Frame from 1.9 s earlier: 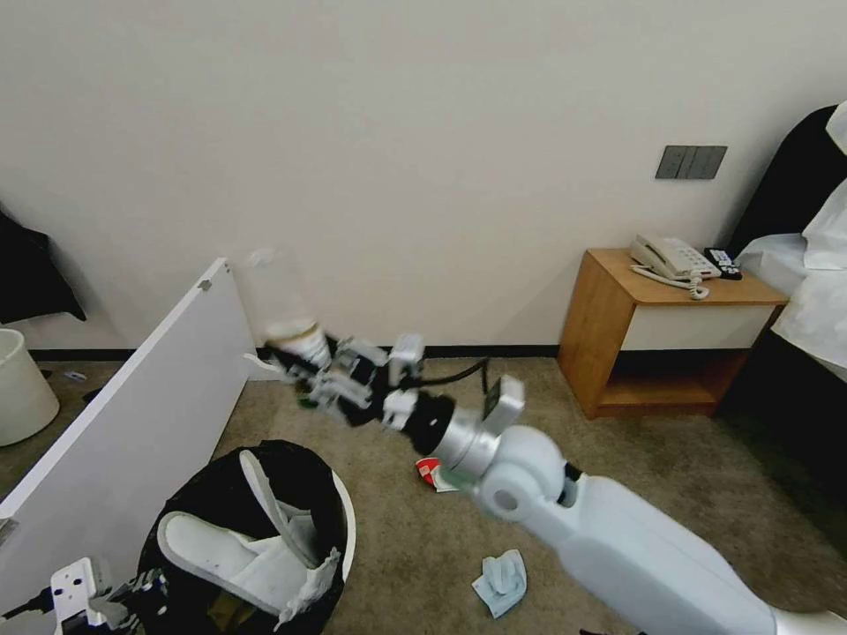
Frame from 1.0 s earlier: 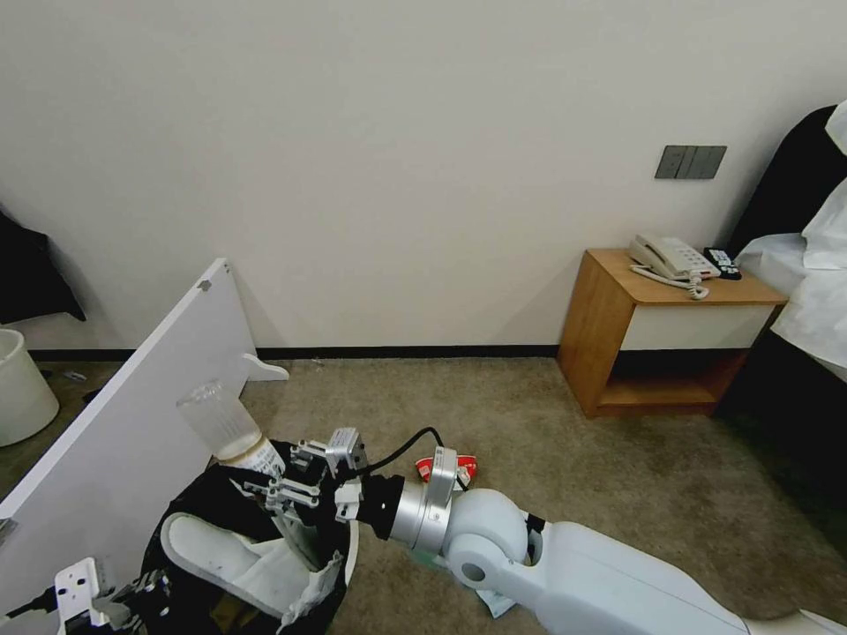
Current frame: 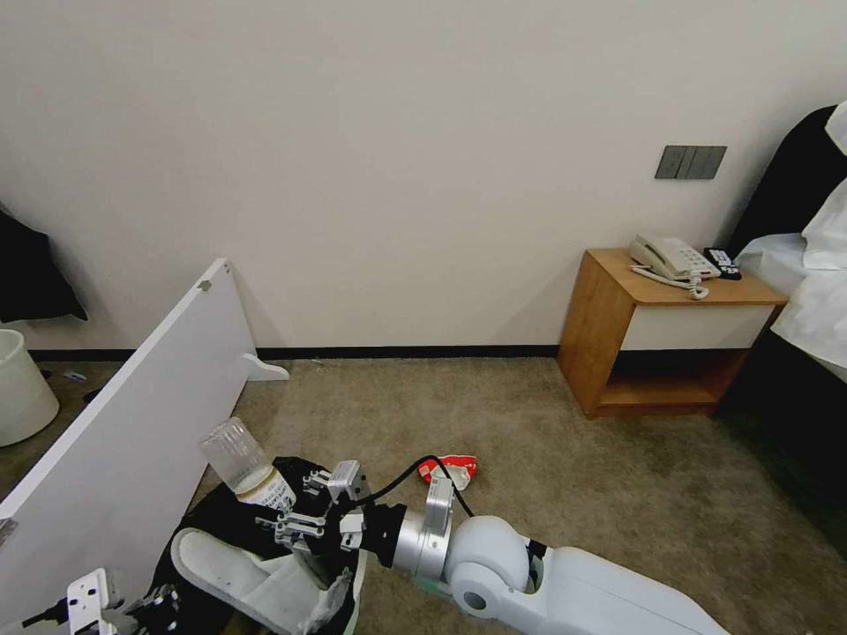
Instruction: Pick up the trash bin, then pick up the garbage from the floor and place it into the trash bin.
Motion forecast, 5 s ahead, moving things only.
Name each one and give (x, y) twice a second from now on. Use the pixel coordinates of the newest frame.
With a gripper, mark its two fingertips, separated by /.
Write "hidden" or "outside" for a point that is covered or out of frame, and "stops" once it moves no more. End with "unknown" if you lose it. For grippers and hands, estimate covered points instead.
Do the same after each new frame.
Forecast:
white trash bin with black liner: (258, 553) (260, 552) (261, 550) (248, 544) stops
clear plastic bottle: (251, 474) (273, 536) (286, 571) (272, 558) stops
robot's left gripper: (183, 577)/(185, 576) (188, 576)/(190, 575) (189, 573)/(190, 572) (171, 565)/(173, 565) stops
robot's right gripper: (265, 481)/(241, 512) (279, 472)/(234, 534) (276, 473)/(230, 536) (380, 365)/(334, 398) (482, 407)/(437, 421) (523, 501)/(478, 515) (542, 560)/(496, 574) (545, 568)/(499, 579) (528, 559)/(484, 567) (521, 569)/(494, 573) (518, 577)/(516, 577)

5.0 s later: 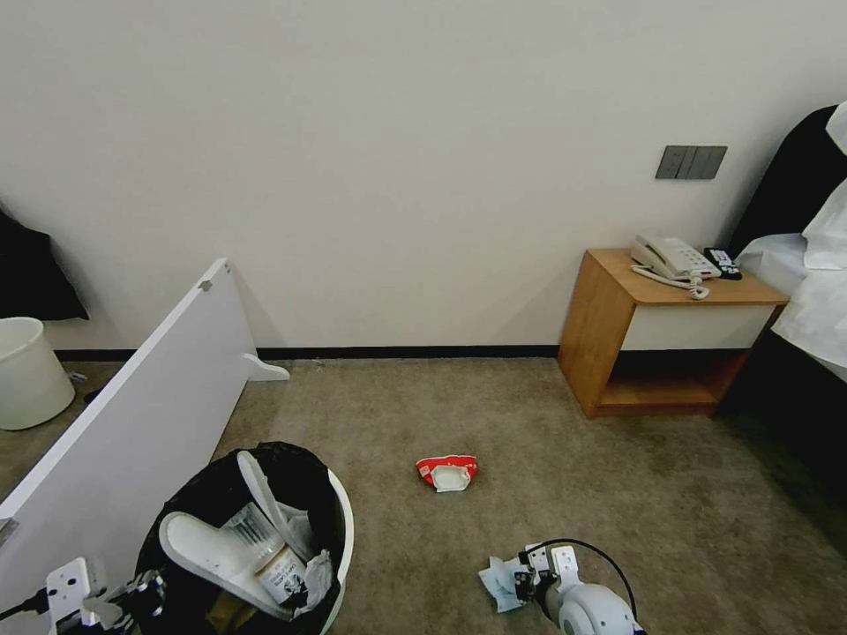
white trash bin with black liner: (246, 544) (245, 544) (247, 542) (253, 542) (265, 544) (278, 545) stops
clear plastic bottle: (269, 557) (267, 557) (270, 556) (277, 556) (288, 559) (299, 561) (308, 564) stops
light blue face mask: (506, 582) (511, 578) (528, 575) (521, 568) (511, 540) (487, 493) (435, 431) (358, 413) (296, 452) (303, 480) (304, 512)
robot's left gripper: (167, 562)/(169, 561) (166, 563)/(168, 562) (170, 560)/(171, 559) (176, 560)/(178, 559) (188, 561)/(190, 560) (205, 562)/(207, 561) stops
robot's right gripper: (518, 577)/(516, 577) (522, 577)/(522, 577) (530, 564)/(530, 564) (526, 557)/(526, 557) (520, 533)/(519, 533) (495, 485)/(495, 485) (448, 420)/(448, 420) (385, 393)/(385, 393) (317, 448)/(316, 449) (318, 475)/(318, 476) (316, 507)/(315, 507)

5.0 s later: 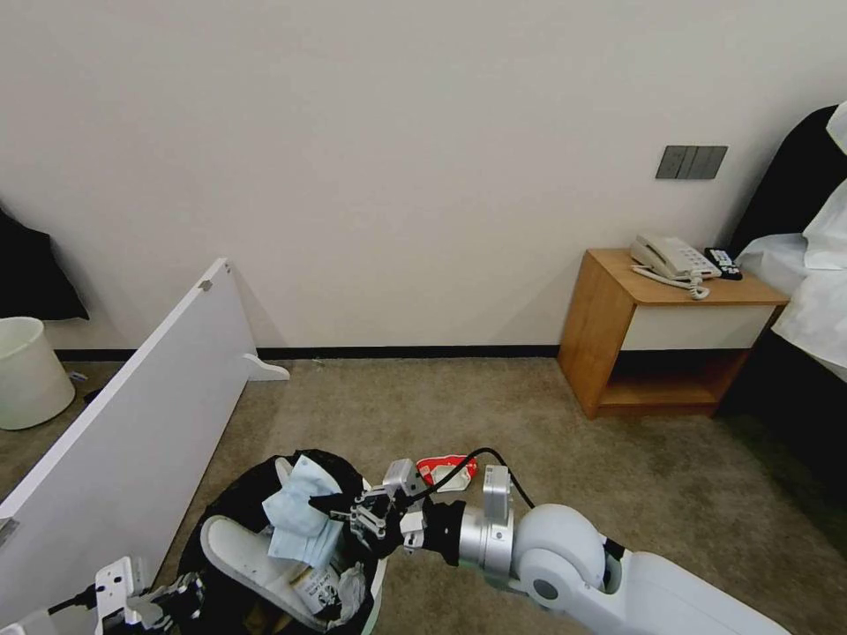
light blue face mask: (304, 512) (300, 533) (303, 545) (312, 528) (307, 514) (301, 512) (303, 533) (308, 568) (314, 576) stops
robot's right gripper: (316, 507)/(315, 507) (306, 529)/(306, 530) (307, 532)/(293, 555) (319, 509)/(284, 569) (312, 494)/(273, 565) (301, 493)/(263, 569) (306, 532)/(269, 606) (312, 556)/(275, 623) (326, 561)/(285, 611) (363, 558)/(324, 603) (384, 548)/(347, 595)

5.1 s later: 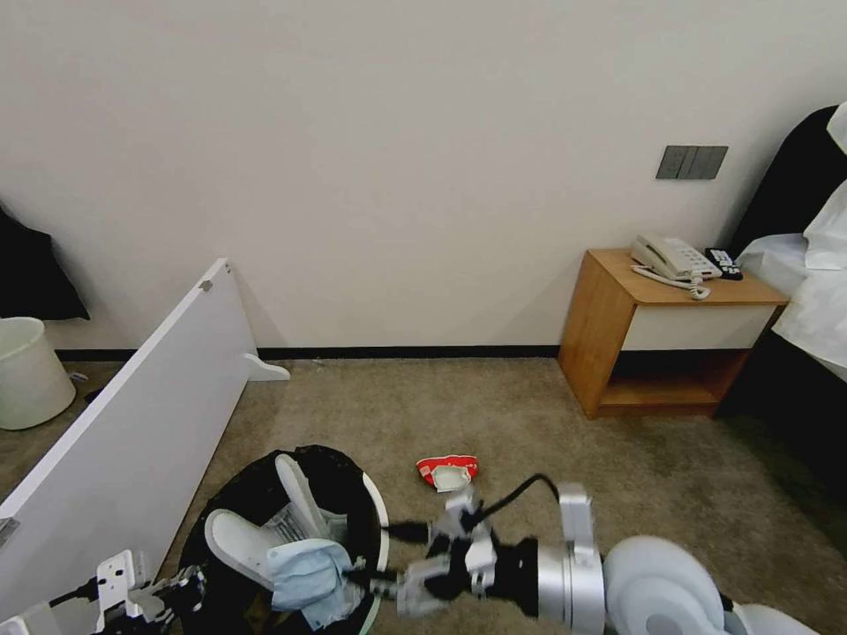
clear plastic bottle: (306, 560) (300, 556) (291, 554) stops
light blue face mask: (312, 579) (306, 575) (295, 573) stops
crushed red paper cup: (447, 472) (447, 472) (447, 472) (447, 472) (448, 473) (449, 475) (449, 494) (451, 515) (452, 538) (453, 554) (453, 554)
white plastic bucket: (28, 374) (28, 374) (28, 374) (28, 374) (28, 375) (28, 376) (20, 389) (13, 404) (7, 425) (4, 438) (4, 438)
robot's left gripper: (209, 557)/(211, 557) (203, 554)/(204, 553) (192, 552)/(194, 551) stops
robot's right gripper: (387, 526)/(351, 570) (513, 399)/(467, 415) (596, 441)/(540, 456) (606, 488)/(548, 496) (600, 517)/(543, 526) (597, 524)/(540, 534) (598, 524)/(541, 533) (598, 524)/(541, 534) (597, 523)/(540, 533) (590, 518)/(535, 532) (583, 518)/(530, 536)

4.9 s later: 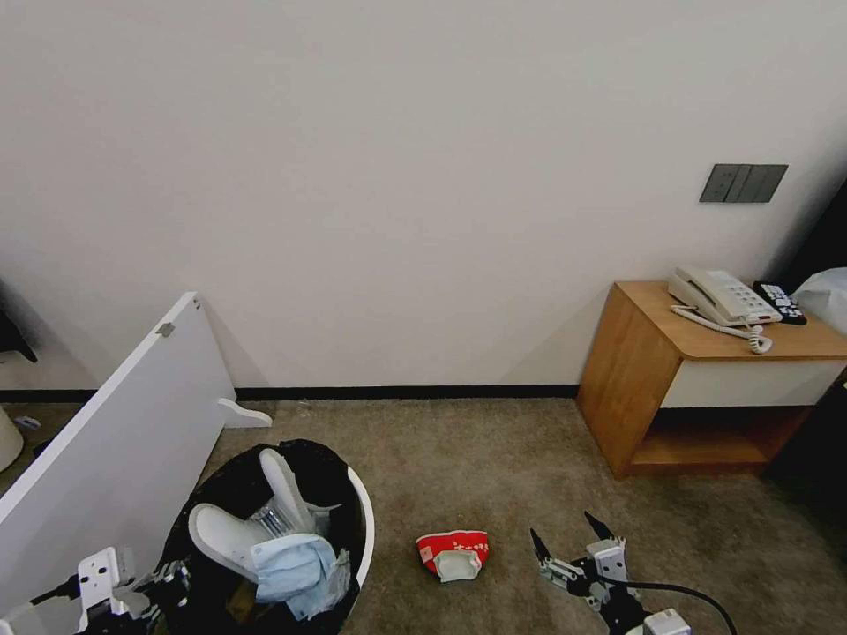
crushed red paper cup: (453, 554) (453, 554) (453, 554) (453, 554) (453, 554) (453, 554) (451, 554) (455, 550) (463, 548) (476, 525) (486, 442)
robot's right gripper: (587, 519)/(533, 535) (565, 515)/(519, 543) (518, 512)/(480, 541) (524, 529)/(491, 563) (506, 527)/(476, 563) (487, 524)/(457, 559) (473, 526)/(445, 559) (473, 545)/(461, 558) (475, 558)/(474, 558) (488, 540)/(488, 540) (502, 455)/(502, 455)

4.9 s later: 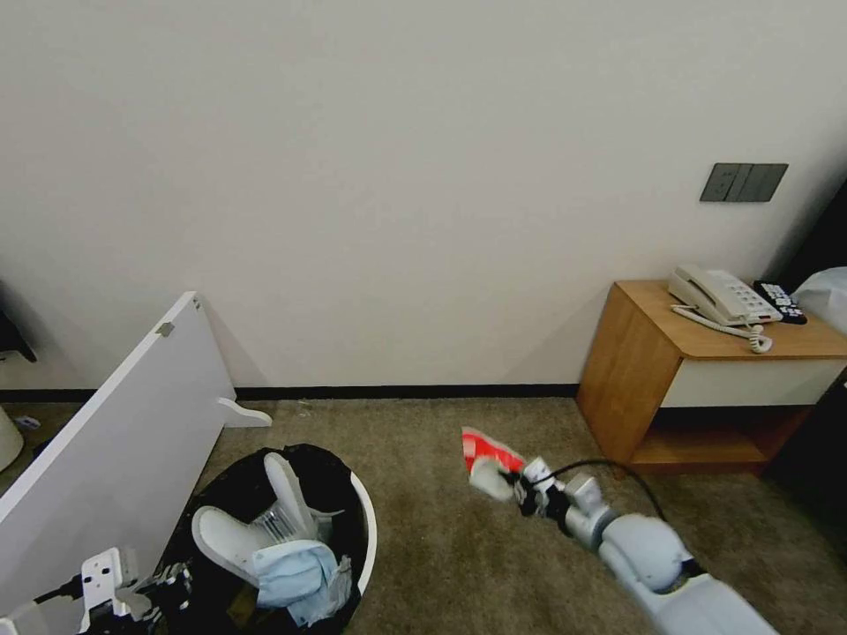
white trash bin with black liner: (271, 544) (286, 548) (298, 554) stops
clear plastic bottle: (295, 558) (311, 565) (324, 574) (322, 571) (319, 569) hidden hidden hidden hidden hidden hidden
light blue face mask: (296, 579) (311, 586) (319, 597) stops
crushed red paper cup: (492, 463) (462, 360) (364, 340) (307, 390) (306, 444) (299, 484) (295, 516) (303, 516) (306, 512) (316, 517) (315, 519)
robot's left gripper: (194, 554)/(195, 553) (210, 556)/(211, 555) (222, 562)/(223, 562) stops
robot's right gripper: (502, 469)/(502, 469) (475, 377)/(475, 377) (384, 366)/(384, 366) (335, 406)/(335, 406) (335, 464)/(335, 464) (329, 517)/(328, 517) (323, 532)/(323, 532) (326, 534)/(326, 535) (328, 529)/(326, 534) (341, 514)/(319, 560) (355, 503)/(323, 577)

